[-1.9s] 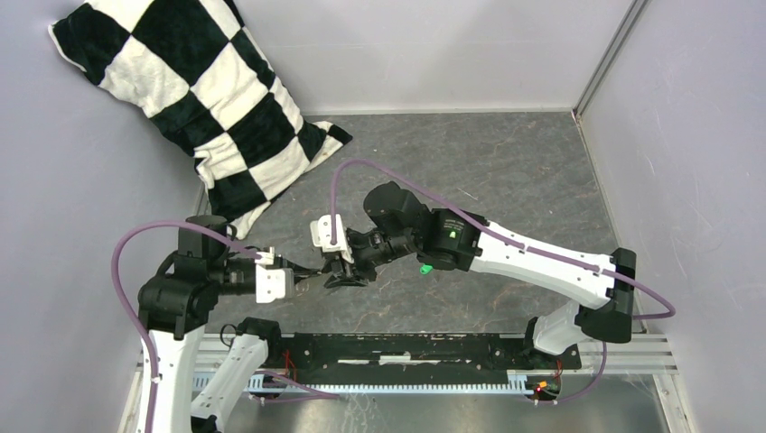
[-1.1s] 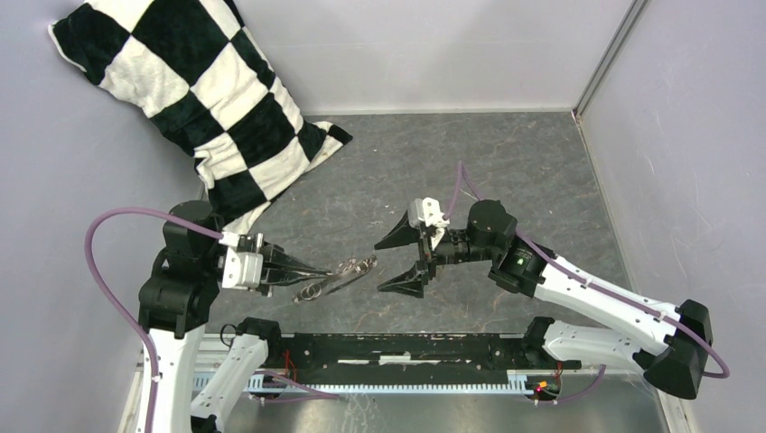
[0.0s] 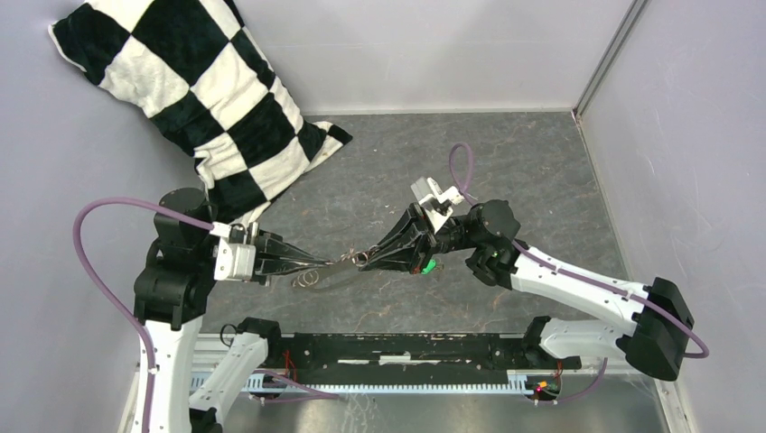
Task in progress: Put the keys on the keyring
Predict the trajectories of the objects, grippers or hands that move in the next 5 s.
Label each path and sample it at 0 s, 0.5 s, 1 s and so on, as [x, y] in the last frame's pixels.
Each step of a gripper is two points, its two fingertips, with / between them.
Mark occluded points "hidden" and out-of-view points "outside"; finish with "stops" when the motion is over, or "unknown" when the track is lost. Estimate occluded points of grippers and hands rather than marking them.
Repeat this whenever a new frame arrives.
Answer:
metal keyring plate with small rings: [330, 270] [332, 263] [330, 263] [328, 279] [335, 284] [336, 260] [335, 246] [335, 247] [365, 235] [355, 228] [362, 229]
robot's left gripper: [329, 263]/[329, 263] [329, 260]/[329, 260] [328, 261]/[328, 261] [328, 270]/[328, 270] [328, 273]/[328, 273] [335, 242]/[335, 242] [331, 243]/[331, 243] [328, 241]/[328, 241] [329, 246]/[329, 246] [329, 241]/[329, 250] [318, 216]/[325, 244]
robot's right gripper: [359, 260]/[359, 260] [358, 249]/[358, 249] [354, 244]/[354, 244] [344, 235]/[339, 216] [378, 261]/[370, 239] [369, 271]/[354, 249] [341, 251]/[334, 240] [341, 242]/[341, 242] [382, 235]/[382, 235] [375, 221]/[375, 221] [370, 201]/[370, 201]

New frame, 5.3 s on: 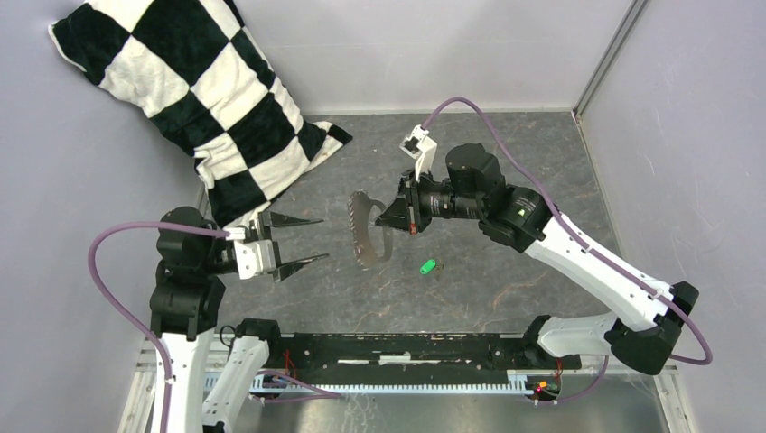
metal keyring plate with small rings: [369, 230] [366, 234] [362, 239] [359, 244] [361, 257] [363, 270] [341, 284] [351, 284] [352, 255] [351, 206] [351, 155]
robot's left gripper: [323, 221]/[329, 251] [329, 234]/[331, 250] [331, 242]/[333, 259] [330, 223]/[336, 260] [343, 231]/[342, 260] [351, 260]/[351, 260] [332, 287]/[332, 287] [336, 293]/[336, 293] [336, 273]/[336, 273] [333, 183]/[333, 183] [322, 152]/[322, 152]
robot's right gripper: [376, 220]/[376, 220] [371, 230]/[371, 230] [366, 233]/[366, 233] [365, 233]/[365, 233] [357, 250]/[357, 250] [363, 267]/[365, 261] [371, 233]/[384, 214] [355, 257]/[366, 239] [367, 238]/[386, 219] [390, 223]/[405, 210] [362, 207]/[370, 194]

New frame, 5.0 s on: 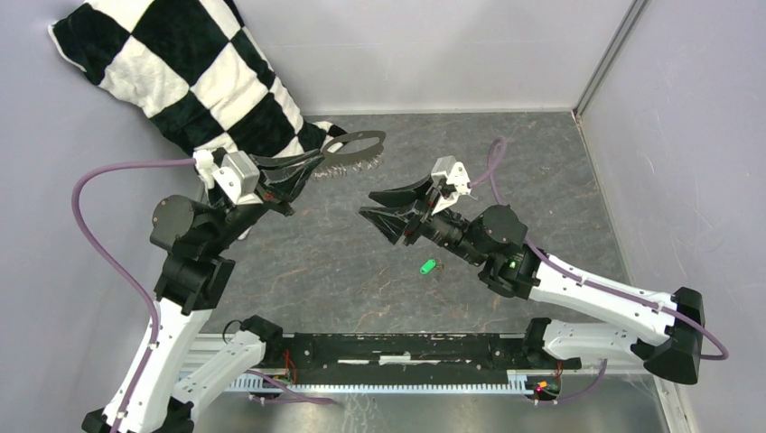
metal keyring plate with small rings: [351, 151] [349, 151] [348, 151] [347, 150] [347, 150] [345, 149] [342, 148] [341, 148] [336, 148] [347, 160] [377, 218]
robot's left gripper: [322, 151]/[322, 151] [320, 151]/[320, 151] [318, 152]/[318, 152] [318, 151]/[318, 151] [316, 150]/[316, 150] [315, 149]/[315, 149] [312, 149]/[312, 149] [311, 150]/[311, 150] [307, 150]/[307, 150] [300, 147]/[315, 161] [312, 171]/[340, 207]
robot's right gripper: [361, 206]/[370, 193] [349, 186]/[354, 178] [342, 184]/[347, 177] [342, 178]/[345, 175] [339, 178]/[345, 172] [344, 170]/[345, 170] [333, 177]/[336, 175] [337, 169]/[338, 169] [328, 169]/[328, 169] [338, 175]/[338, 175] [373, 220]/[373, 220]

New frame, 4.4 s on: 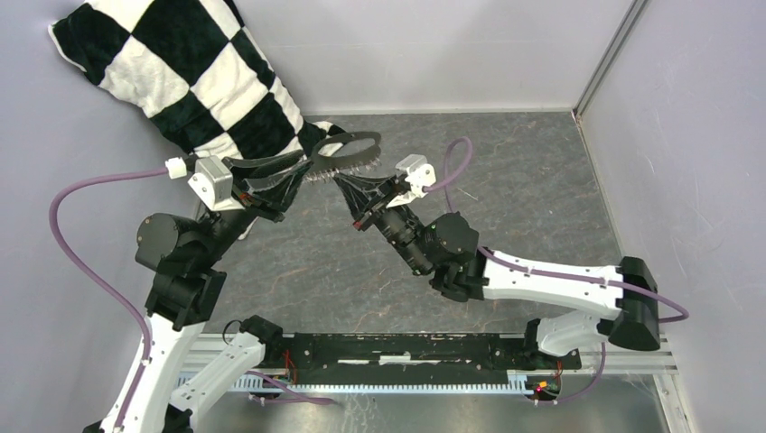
metal keyring plate with small rings: [343, 153] [373, 211] [374, 260] [366, 274] [360, 263] [352, 257] [343, 257] [342, 260] [349, 267] [356, 274] [349, 274]
robot's left gripper: [304, 149]/[311, 156] [307, 162]/[337, 196] [330, 244]/[334, 282] [343, 263]/[342, 282] [345, 260]/[346, 273] [344, 257]/[345, 269] [342, 257]/[344, 267] [337, 251]/[339, 257] [338, 250]/[338, 250] [348, 268]/[348, 270] [347, 261]/[348, 269]
robot's right gripper: [336, 173]/[336, 173] [369, 209]/[369, 209] [377, 271]/[377, 271] [365, 261]/[365, 261] [360, 253]/[360, 253] [352, 258]/[352, 258] [344, 251]/[344, 251] [339, 248]/[339, 248] [340, 248]/[340, 248] [352, 265]/[352, 265] [351, 268]/[351, 268]

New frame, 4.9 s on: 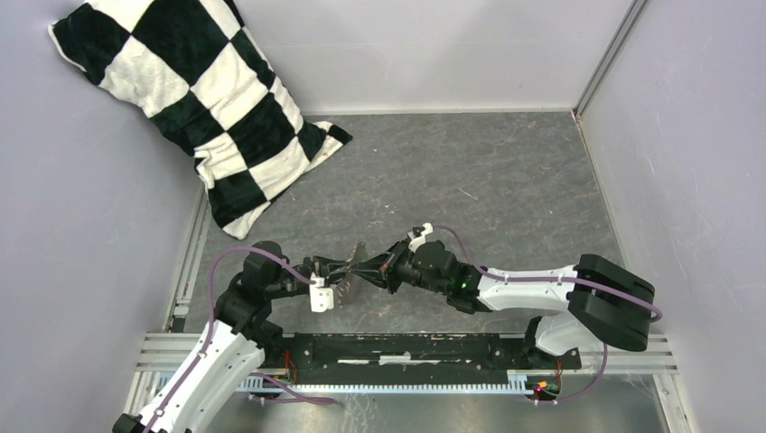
robot's left gripper: [349, 263]/[349, 271] [339, 261]/[340, 268] [337, 260]/[339, 266] [339, 261]/[339, 263] [338, 251]/[338, 251] [345, 250]/[345, 250] [353, 247]/[353, 247] [353, 254]/[353, 254] [345, 259]/[345, 259] [343, 258]/[343, 258] [350, 243]/[350, 243]
robot's right gripper: [351, 268]/[351, 268] [344, 264]/[344, 264] [341, 264]/[341, 264] [338, 261]/[338, 261] [335, 251]/[337, 253] [365, 249]/[374, 244] [380, 232]/[383, 221] [382, 255]/[381, 232] [381, 248]/[382, 228] [378, 253]/[378, 232] [366, 253]/[366, 235]

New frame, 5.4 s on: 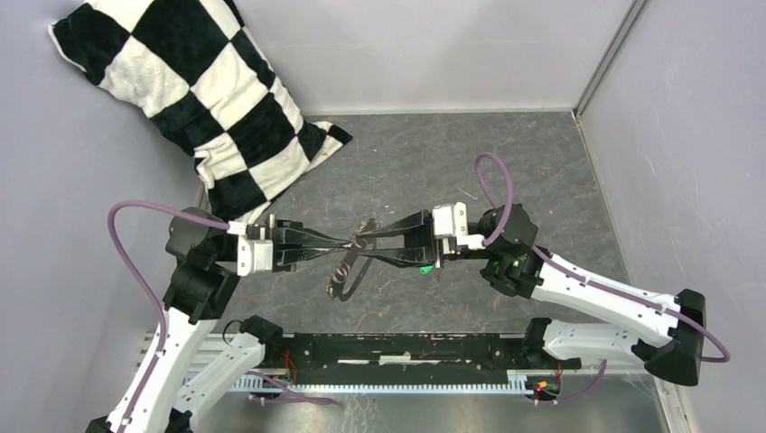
robot's left gripper: [351, 243]/[351, 243] [353, 238]/[353, 238] [352, 222]/[352, 260] [347, 233]/[348, 256] [347, 240]/[347, 246] [351, 247]/[351, 250] stops
robot's right gripper: [356, 250]/[356, 236] [350, 246]/[350, 238] [351, 235]/[351, 235] [351, 236]/[351, 236] [350, 244]/[350, 244] [347, 246]/[347, 246] [347, 249]/[347, 249] [347, 250]/[347, 250] [345, 252]/[345, 252] [370, 255]/[377, 219] [369, 256]/[373, 223]

